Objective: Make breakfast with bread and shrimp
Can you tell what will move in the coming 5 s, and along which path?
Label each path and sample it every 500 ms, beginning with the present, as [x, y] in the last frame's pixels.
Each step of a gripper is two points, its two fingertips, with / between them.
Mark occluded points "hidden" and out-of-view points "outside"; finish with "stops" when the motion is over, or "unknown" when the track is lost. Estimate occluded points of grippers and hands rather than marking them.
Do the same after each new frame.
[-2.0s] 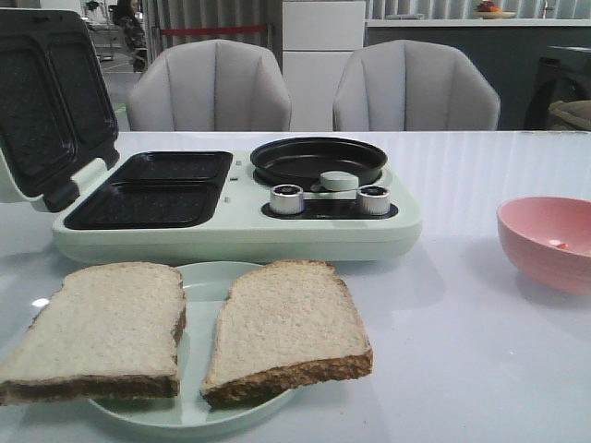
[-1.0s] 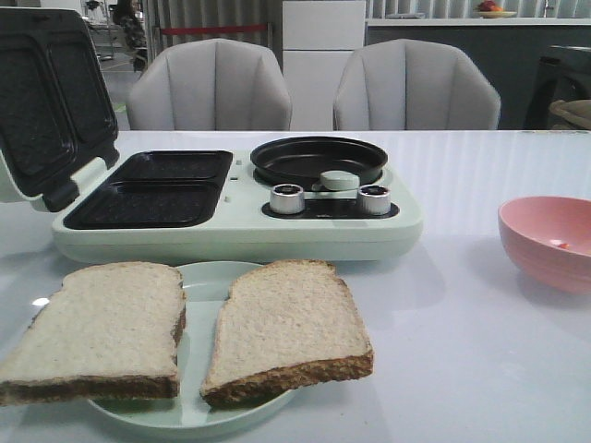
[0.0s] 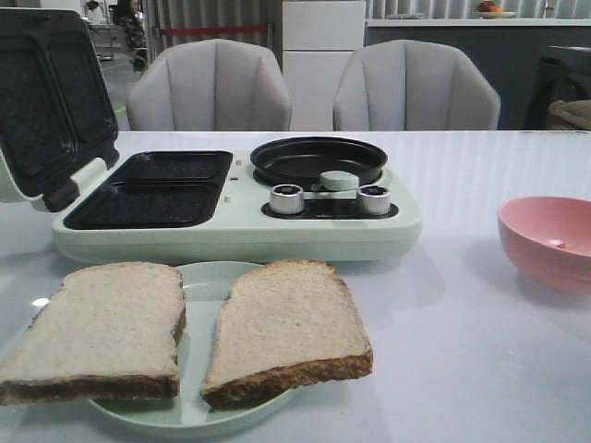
bread slice: [100, 330] [100, 330] [100, 330] [100, 330] [100, 330] [100, 330] [100, 330] [100, 330] [101, 324] [123, 285] [136, 132]
robot's left gripper: outside outside outside outside [17, 308]/[6, 417] [48, 321]/[35, 418] [48, 330]/[36, 422] [41, 342]/[30, 432] [37, 364]/[30, 421] [33, 321]/[30, 354] [48, 141]/[52, 171]

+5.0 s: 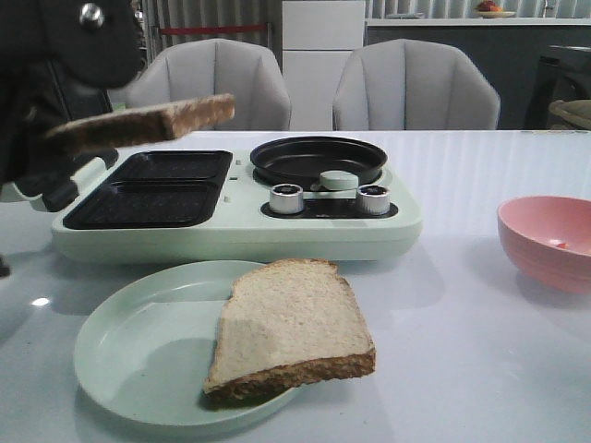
bread slice: [137, 125] [169, 29] [189, 71] [176, 136] [178, 149] [172, 154] stops
robot's left gripper: [52, 132]/[57, 162] [113, 39]/[121, 62] [152, 81]/[157, 98] [152, 147]/[155, 162] [152, 157]/[154, 171] [143, 157]/[147, 182] [132, 87]/[145, 129] outside outside outside outside
robot's right gripper: outside outside outside outside outside outside outside outside outside outside [522, 220]/[576, 248]

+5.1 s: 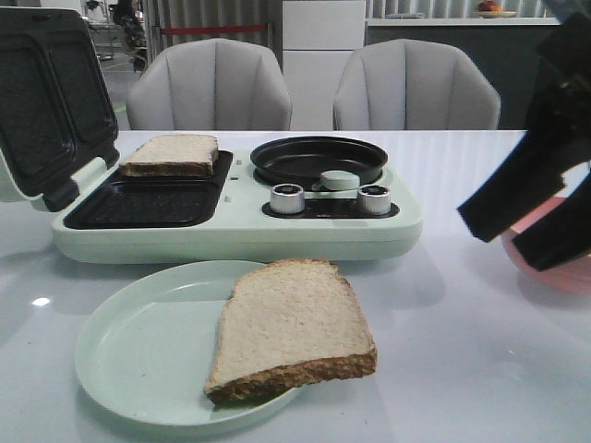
bread slice: [290, 330] [290, 330] [290, 330] [290, 330] [292, 316] [292, 242] [205, 129] [132, 133] [122, 176] [137, 192] [155, 200]
robot's right gripper: [481, 223]/[532, 253] [355, 267]/[399, 299] [329, 298]/[370, 329] [303, 315]/[336, 340] [308, 306]/[330, 322] [309, 227]/[330, 243] [243, 110]/[263, 130] [145, 96]/[164, 117] [140, 139]/[156, 158] [145, 153]/[174, 180] [206, 94]/[244, 112]

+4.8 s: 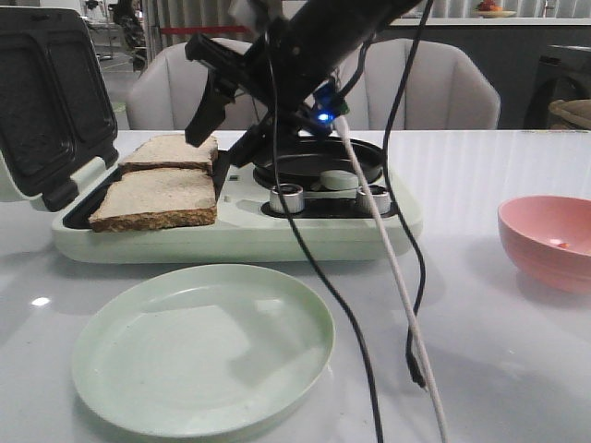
robot's right gripper: [186, 145]/[222, 166] outside outside outside stops

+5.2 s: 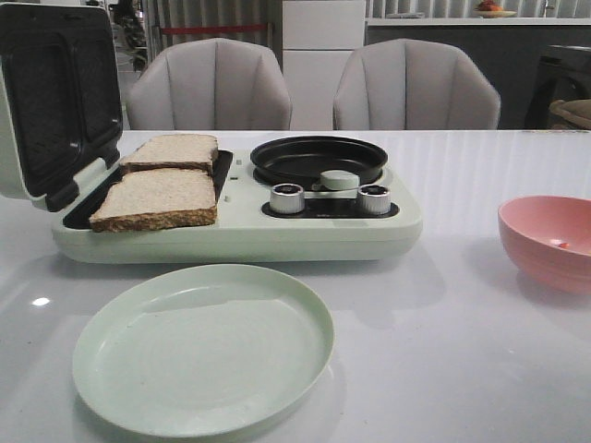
mint sandwich maker lid: [55, 102] [140, 149] [149, 166] stops
robot's left gripper: outside [79, 35]/[88, 32] [94, 7]/[102, 4] outside outside outside stops

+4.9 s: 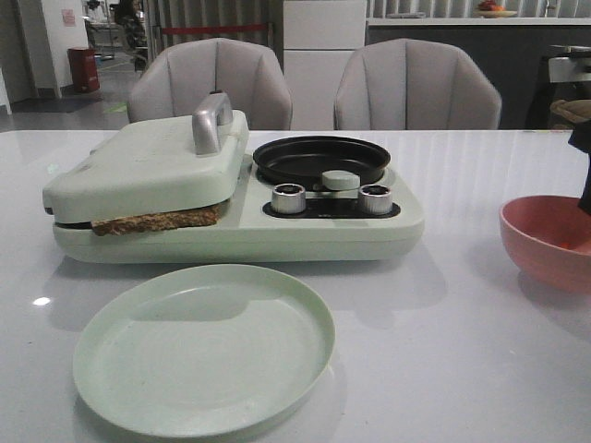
pink bowl: [567, 244] [564, 245] [536, 176] [507, 106] [436, 62] [375, 37] [348, 26] [338, 5] [350, 5] [437, 27] [507, 45]
shrimp: [565, 253] [563, 255] [531, 190] [499, 123] [432, 90] [382, 66] [352, 83] [326, 126] [285, 166] stops
shrimp: hidden [586, 258] [557, 191] [528, 123] [457, 90] [396, 67] [363, 59] [334, 70] [316, 175] stops
robot's right gripper: outside outside outside [556, 107]/[571, 104] [461, 29]/[476, 18] outside outside outside outside outside [587, 51]/outside

